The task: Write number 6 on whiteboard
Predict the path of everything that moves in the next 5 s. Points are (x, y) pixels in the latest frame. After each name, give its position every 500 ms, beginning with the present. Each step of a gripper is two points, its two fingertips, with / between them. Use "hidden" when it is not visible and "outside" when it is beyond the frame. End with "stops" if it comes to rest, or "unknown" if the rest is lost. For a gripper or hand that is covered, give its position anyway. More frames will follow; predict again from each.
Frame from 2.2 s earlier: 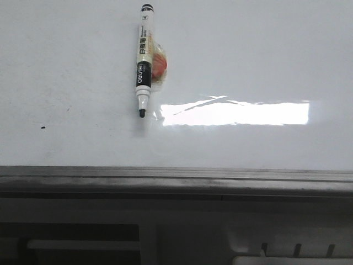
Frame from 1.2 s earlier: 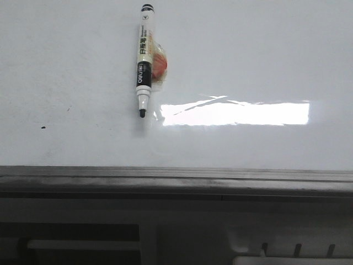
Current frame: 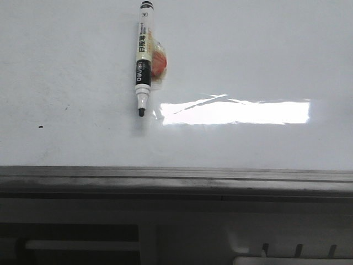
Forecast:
whiteboard marker with taped red magnet: (146, 61) (146, 61) (146, 61) (149, 61) (170, 70) (174, 68) (170, 69) (163, 85) (211, 65) (273, 34) (315, 9)
left gripper: outside outside (150, 78)/(109, 89) (155, 93)/(129, 97) (126, 130)/(119, 102) (114, 136)/(112, 96) (111, 138)/(109, 97) (101, 151)/(102, 109) (65, 68)/(62, 47) (40, 6)/(33, 0) outside
right gripper: outside outside outside outside outside (265, 67)/(281, 47) (180, 79)/(192, 56) (138, 106)/(149, 88) (187, 77)/(193, 60) (258, 36)/(260, 23) (306, 12)/(308, 3)

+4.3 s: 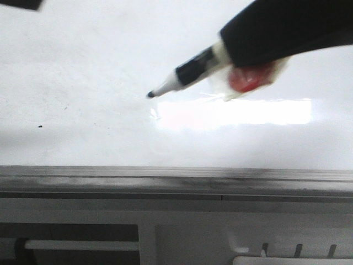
whiteboard marker with taped red magnet: (248, 49) (310, 13) (293, 21) (269, 56) (271, 60) (279, 55) hidden (303, 0) (242, 56) (234, 81) (229, 83)
left gripper: (40, 6)/(33, 0) outside outside outside outside outside outside outside (203, 82)/(196, 31) (207, 126)/(199, 78) (208, 136)/(196, 92)
right gripper: (229, 51)/(232, 34) (300, 15)/(302, 6) (282, 22)/(285, 11) (257, 59)/(261, 47) (259, 63)/(263, 50) (268, 57)/(270, 44) outside outside (223, 55)/(229, 36) (218, 88)/(221, 56) (207, 93)/(210, 62)

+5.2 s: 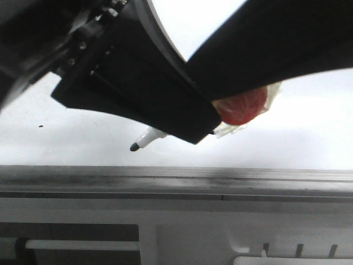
whiteboard marker with taped red magnet: (228, 77) (156, 36) (143, 55) (130, 73) (133, 72) (133, 69) (131, 65) stops
left gripper: (208, 131)/(193, 88) (164, 67)/(144, 64) (154, 82)/(133, 79) (143, 96)/(121, 95) (160, 92)/(123, 98) (163, 59)/(115, 71) (152, 14)/(102, 26) outside outside outside outside

